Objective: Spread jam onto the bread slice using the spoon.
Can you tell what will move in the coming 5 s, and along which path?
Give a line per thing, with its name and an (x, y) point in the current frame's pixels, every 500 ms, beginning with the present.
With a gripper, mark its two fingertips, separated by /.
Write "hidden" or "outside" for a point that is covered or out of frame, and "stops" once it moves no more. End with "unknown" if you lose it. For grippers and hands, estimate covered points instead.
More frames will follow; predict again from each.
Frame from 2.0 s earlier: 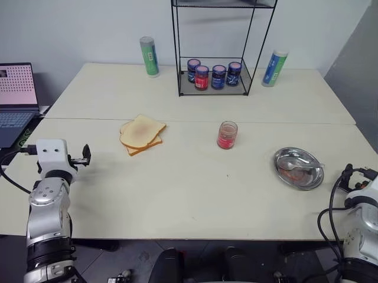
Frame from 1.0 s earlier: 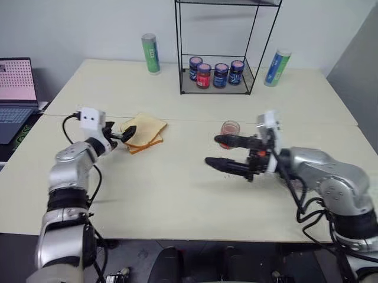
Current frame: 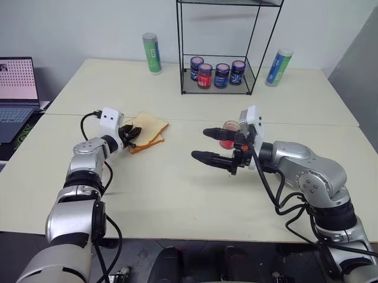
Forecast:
bread slice: (145, 129) (143, 130) (140, 131) (141, 130) (142, 130) (146, 131) (162, 137) (178, 143) (198, 174) (206, 185) (206, 181)
left gripper: (132, 126)/(141, 129) (138, 116)/(140, 118) (139, 103)/(141, 106) (134, 116)/(136, 119) (128, 129)/(130, 132) (127, 136)/(129, 139) (144, 131)/(145, 134) (160, 127)/(162, 129) (176, 163)/(178, 165) (182, 167)/(186, 171) (178, 147)/(185, 156)
right gripper: (191, 153)/(203, 131) (202, 157)/(214, 135) (216, 163)/(227, 141) (202, 160)/(213, 137) (188, 158)/(199, 134) (184, 156)/(195, 132) (202, 163)/(210, 138) (219, 170)/(225, 144) (238, 183)/(247, 159) (251, 184)/(262, 164) (265, 177)/(280, 162)

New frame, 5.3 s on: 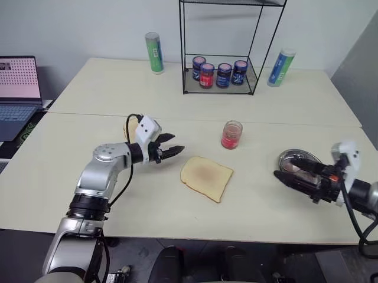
metal spoon: (300, 166) (300, 166) (300, 166) (300, 166) (301, 165) (302, 165) (302, 164) (299, 162) (294, 144) (257, 117) (232, 108)
left gripper: (175, 136)/(185, 147) (201, 135)/(211, 158) (224, 143)/(233, 175) (221, 142)/(231, 173) (221, 140)/(231, 170) (221, 138)/(232, 168) (221, 137)/(232, 167) (221, 136)/(233, 166) (212, 132)/(225, 161) (195, 129)/(211, 152) (185, 128)/(204, 148)
right gripper: (273, 172)/(290, 160) (306, 161)/(317, 156) (319, 160)/(318, 154) (327, 159)/(321, 143) (319, 158)/(314, 143) (308, 156)/(305, 146) (302, 153)/(301, 149) (301, 155)/(302, 152) (296, 136)/(298, 133) (258, 104)/(259, 101) (229, 95)/(231, 92)

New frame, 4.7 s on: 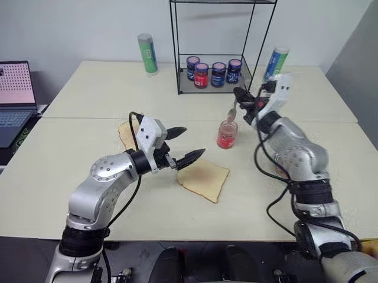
metal spoon: (234, 106) (230, 108) (227, 124) (226, 128) (229, 126) (235, 124) (234, 121) (239, 118) (244, 110) (228, 109) (207, 137)
left gripper: (187, 129)/(206, 149) (184, 127)/(204, 147) (182, 127)/(202, 147) (183, 126)/(203, 147) (183, 125)/(203, 145) (181, 124)/(201, 143) (181, 122)/(201, 142) (181, 123)/(201, 143) (182, 122)/(200, 143) (178, 137)/(194, 163) (164, 173)/(182, 197)
right gripper: (234, 91)/(236, 88) (226, 97)/(229, 94) (225, 116)/(227, 113) (223, 123)/(225, 121) (226, 121)/(229, 118) (235, 119)/(237, 116) (234, 115)/(236, 113) (242, 110)/(244, 108) (249, 103)/(252, 100) (232, 96)/(234, 93) (204, 127)/(205, 124)

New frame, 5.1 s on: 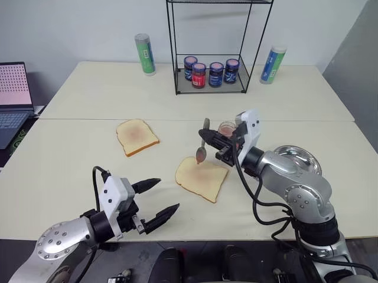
metal spoon: (203, 143) (206, 150) (209, 157) (213, 163) (215, 160) (205, 166) (221, 161) (272, 156) (316, 152) (315, 156) (312, 158)
left gripper: (161, 180)/(180, 204) (161, 176)/(180, 200) (161, 174)/(180, 198) (161, 172)/(180, 196) (161, 172)/(179, 194) (160, 173)/(178, 195) (167, 164)/(183, 189) (211, 158)/(221, 188) (248, 153)/(253, 187) (246, 154)/(252, 187) (244, 153)/(251, 186)
right gripper: (198, 133)/(200, 130) (202, 141)/(204, 138) (208, 147)/(209, 144) (214, 153)/(215, 151) (219, 151)/(220, 148) (205, 155)/(207, 153) (223, 151)/(225, 148) (276, 147)/(278, 144) (322, 145)/(324, 142) (320, 149)/(322, 146) (318, 152)/(320, 149)

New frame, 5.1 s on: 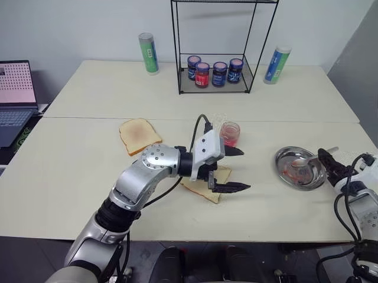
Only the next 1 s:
right gripper: (318, 152)/(320, 149) (319, 153)/(322, 150) (316, 152)/(328, 154)

